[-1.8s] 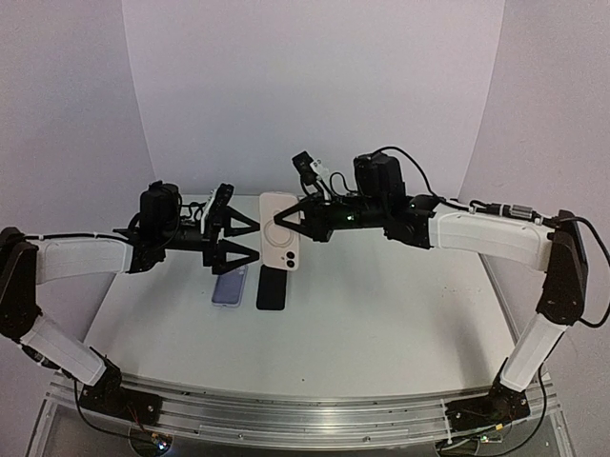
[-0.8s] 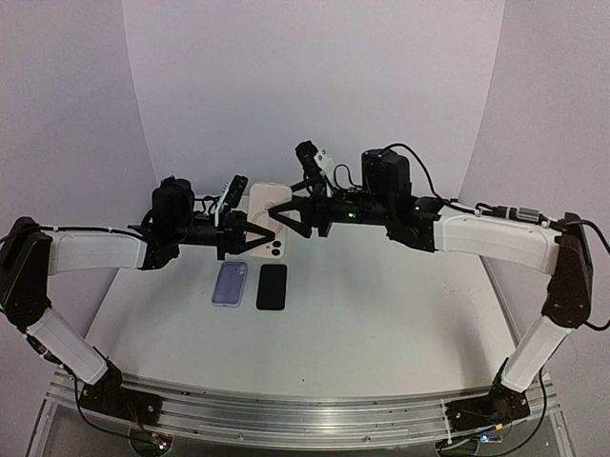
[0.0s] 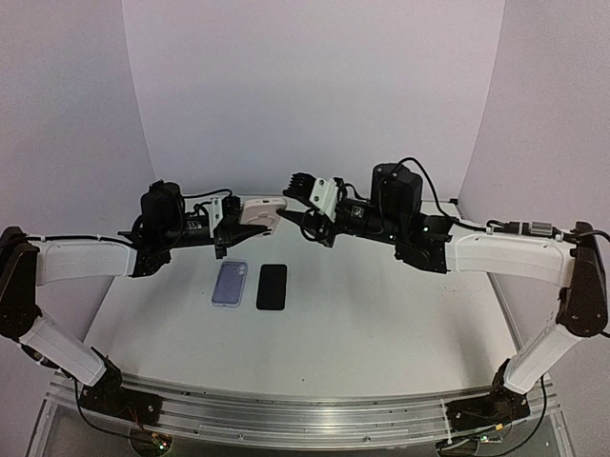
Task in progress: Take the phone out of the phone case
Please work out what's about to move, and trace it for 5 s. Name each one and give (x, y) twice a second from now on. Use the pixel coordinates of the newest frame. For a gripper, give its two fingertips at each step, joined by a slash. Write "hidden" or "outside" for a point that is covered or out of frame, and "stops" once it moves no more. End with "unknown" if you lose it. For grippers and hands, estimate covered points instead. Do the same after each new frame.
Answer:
black-screen phone: (261, 216) (263, 207) (263, 201) (259, 209) (254, 222) (252, 232) (257, 240) (298, 260) (325, 274) stops
beige phone case: (261, 217) (263, 208) (263, 202) (259, 211) (254, 225) (253, 235) (258, 243) (299, 262) (326, 276) (321, 279) (321, 279)
robot's left gripper: (265, 223)/(265, 226) (266, 219)/(267, 222) (271, 212)/(272, 213) (261, 202)/(262, 205) (254, 214)/(254, 217) (252, 227)/(252, 229) (258, 224)/(259, 230) (298, 263)/(296, 287) (299, 261)/(301, 291) (309, 270)/(316, 296) (311, 281)/(313, 301)
robot's right gripper: (278, 211)/(284, 194) (278, 197)/(281, 191) (280, 183)/(283, 179) (269, 196)/(273, 189) (262, 240)/(270, 233) (254, 252)/(258, 255) (260, 253)/(261, 253) (300, 288)/(301, 289) (329, 281)/(330, 282) (320, 281)/(321, 283) (318, 279)/(319, 281)

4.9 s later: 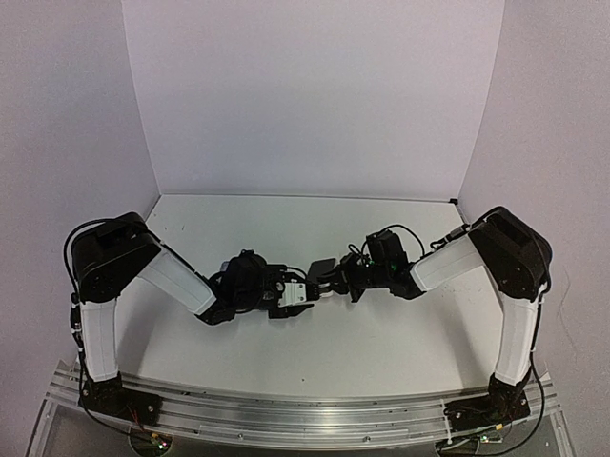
black-screen phone: (321, 276) (322, 276) (323, 275) (321, 274) (321, 274) (320, 273) (317, 272) (305, 244) (297, 226) stops
robot's left gripper: (310, 284)/(311, 304) (317, 274)/(319, 292) (314, 277)/(314, 279) (313, 274)/(314, 275) (313, 273)/(314, 274) (313, 273)/(314, 274) (314, 272)/(314, 273) (307, 242)/(308, 244) (294, 228)/(294, 229) (292, 229)/(292, 230) (287, 234)/(288, 236)
robot's right gripper: (319, 279)/(319, 281) (318, 280)/(319, 282) (319, 277)/(320, 279) (326, 269)/(330, 276) (332, 283)/(339, 293) (328, 275)/(333, 285) (329, 296)/(329, 297) (334, 300)/(334, 300) (337, 299)/(337, 299) (329, 291)/(341, 296) (325, 224)/(345, 242)

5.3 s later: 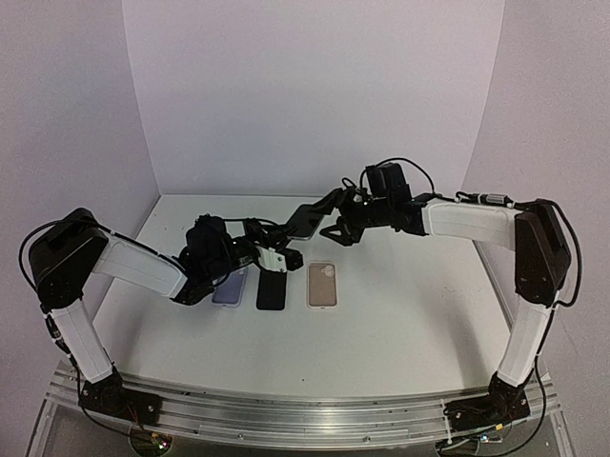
black-screen phone: (303, 223) (318, 222) (376, 252) (369, 278) (363, 281) stops
robot's left gripper: (295, 228)/(295, 230) (297, 221)/(300, 243) (282, 239)/(287, 274) (277, 245)/(283, 279) stops
robot's right gripper: (309, 211)/(320, 232) (307, 218)/(309, 220) (371, 249)/(373, 250) (363, 276)/(364, 278) (357, 274)/(361, 278) (356, 270)/(366, 278) (362, 271)/(373, 278) (365, 269)/(396, 275) (345, 270)/(378, 269) (344, 277)/(374, 274) (346, 277)/(374, 275)

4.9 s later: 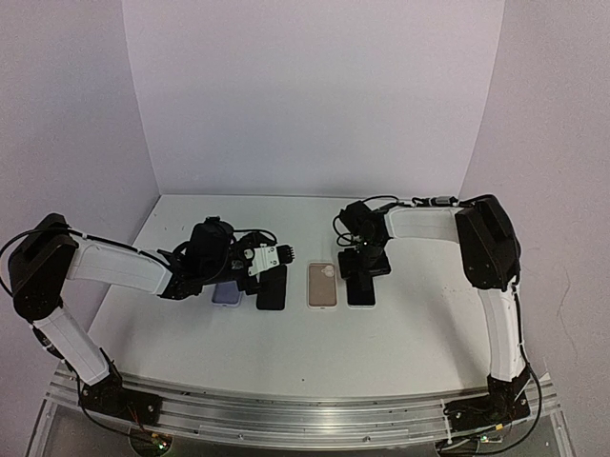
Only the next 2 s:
robot's left gripper: (274, 244)/(282, 278) (274, 244)/(282, 278) (274, 244)/(282, 278) (193, 224)/(221, 235) (136, 265)/(167, 262)
robot's right gripper: (346, 277)/(374, 275) (347, 277)/(374, 274) (346, 276)/(379, 272) (397, 224)/(431, 229) (445, 300)/(479, 299)

